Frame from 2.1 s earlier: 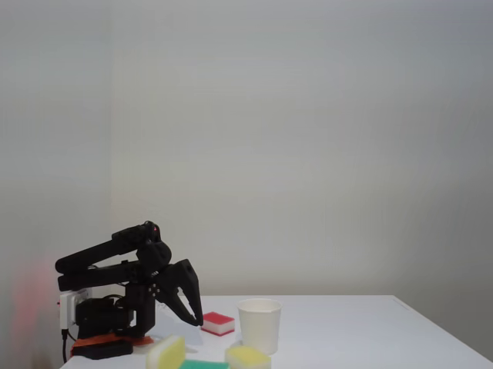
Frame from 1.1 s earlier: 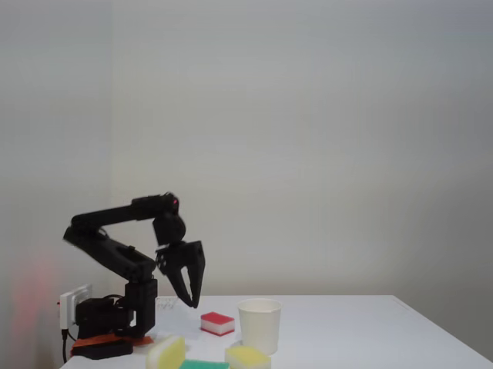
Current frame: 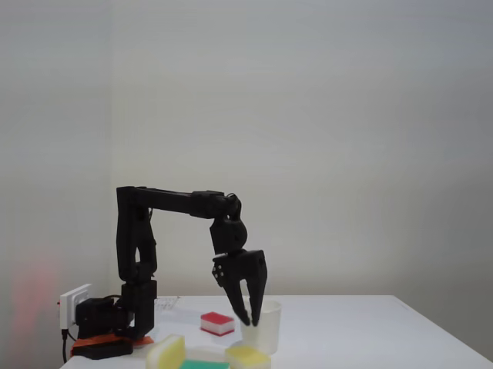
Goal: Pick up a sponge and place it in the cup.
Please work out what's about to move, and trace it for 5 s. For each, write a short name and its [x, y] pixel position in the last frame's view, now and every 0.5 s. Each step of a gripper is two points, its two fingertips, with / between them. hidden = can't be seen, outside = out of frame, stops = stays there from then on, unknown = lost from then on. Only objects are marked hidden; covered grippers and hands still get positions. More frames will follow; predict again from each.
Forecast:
yellow and white sponge: [248, 360] [248, 360] [233, 358] [233, 358] [233, 357] [233, 356] [245, 352] [246, 352] [246, 352] [248, 351] [257, 343]
black robot gripper: [248, 324]/[255, 325] [239, 351]/[270, 350] [213, 337]/[258, 347] [208, 332]/[253, 340] [209, 351]/[253, 358] [210, 364]/[246, 367] [247, 367]/[253, 367] [246, 361]/[255, 364] [239, 347]/[267, 353] [235, 341]/[274, 348] [247, 363]/[257, 365]

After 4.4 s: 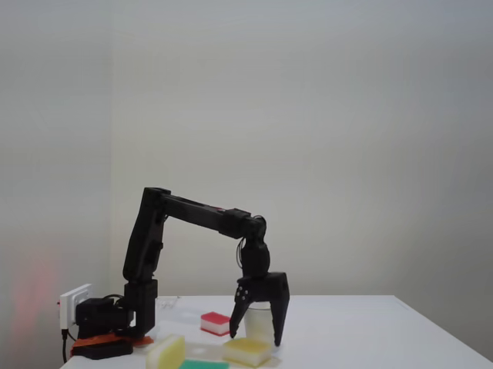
yellow and white sponge: [246, 352] [255, 344] [260, 300] [267, 255] [273, 258] [269, 309] [267, 320] stops
black robot gripper: [233, 337]/[277, 345] [245, 358]/[260, 362] [252, 320]/[260, 322] [263, 276]/[270, 276] [271, 277]/[278, 278] [238, 274]/[278, 275] [230, 263]/[243, 264] [205, 303]/[210, 304] [203, 329]/[207, 328] stops

